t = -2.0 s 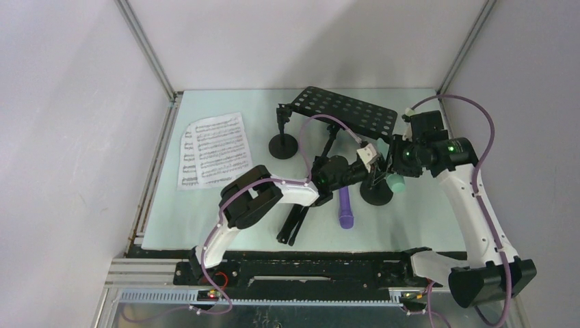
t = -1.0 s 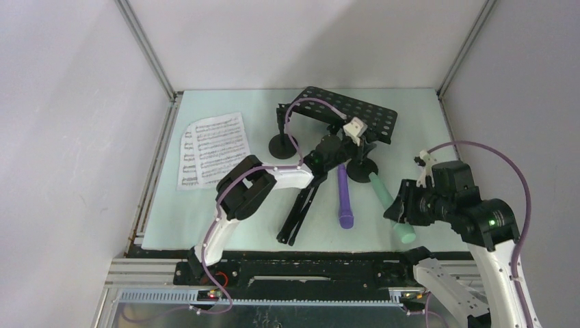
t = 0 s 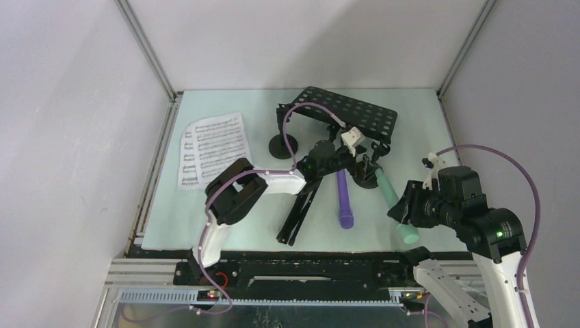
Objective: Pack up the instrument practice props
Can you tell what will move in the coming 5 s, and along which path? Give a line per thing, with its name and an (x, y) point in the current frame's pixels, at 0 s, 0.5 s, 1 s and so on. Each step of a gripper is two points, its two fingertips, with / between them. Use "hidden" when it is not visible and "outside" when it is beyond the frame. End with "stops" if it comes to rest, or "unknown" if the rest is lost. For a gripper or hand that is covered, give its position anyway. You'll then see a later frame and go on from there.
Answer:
mint green toy microphone: (397, 206) (394, 198) (355, 200) (342, 197) (330, 194) (328, 195) (326, 197) stops
robot's left gripper: (368, 150)/(382, 167) (329, 160)/(346, 176) (260, 162)/(285, 169) (227, 167)/(255, 173) (229, 170)/(256, 176) (228, 172)/(256, 178) (227, 173)/(255, 178) (224, 172)/(252, 176) stops
robot's right gripper: (390, 212)/(401, 213) (386, 205)/(397, 206) (343, 209)/(355, 209) (327, 201)/(338, 202) (324, 202)/(335, 203) (323, 205)/(333, 204) (315, 201)/(333, 200) (341, 177)/(362, 179) (370, 164)/(396, 169) (365, 155)/(388, 151) (367, 148)/(386, 141)

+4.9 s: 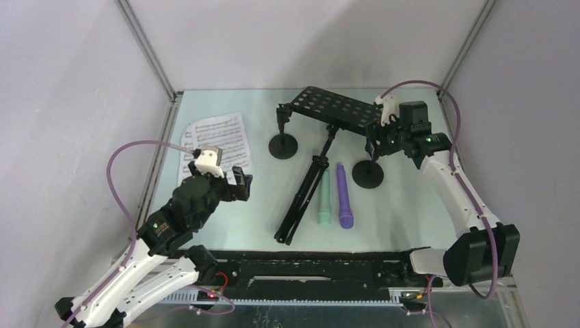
black round-base microphone stand: (370, 164) (370, 164) (366, 161) (348, 145) (300, 159) (266, 163) (272, 160) (289, 156) (299, 150) (305, 146) (306, 145)
robot's left gripper: (223, 171)/(250, 175) (223, 171)/(251, 175) (224, 172)/(251, 176) (220, 172)/(247, 174) (207, 171)/(235, 170) (191, 175)/(219, 169) stops
robot's right gripper: (367, 148)/(386, 140) (371, 153)/(384, 147) (374, 153)/(384, 148) (358, 128)/(369, 121) (292, 145)/(300, 136) (253, 148)/(260, 139) (264, 152)/(272, 144) (289, 140)/(298, 134) (300, 132)/(309, 127) (300, 129)/(315, 121) (294, 122)/(316, 111)

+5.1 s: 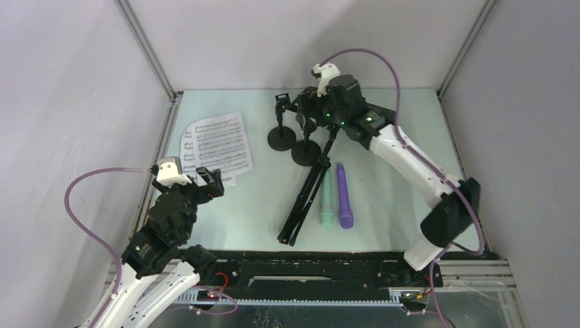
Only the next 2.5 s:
robot's right gripper: (299, 117)/(322, 108) (349, 159)/(375, 156) (378, 176)/(404, 175) (383, 182)/(409, 183) stops

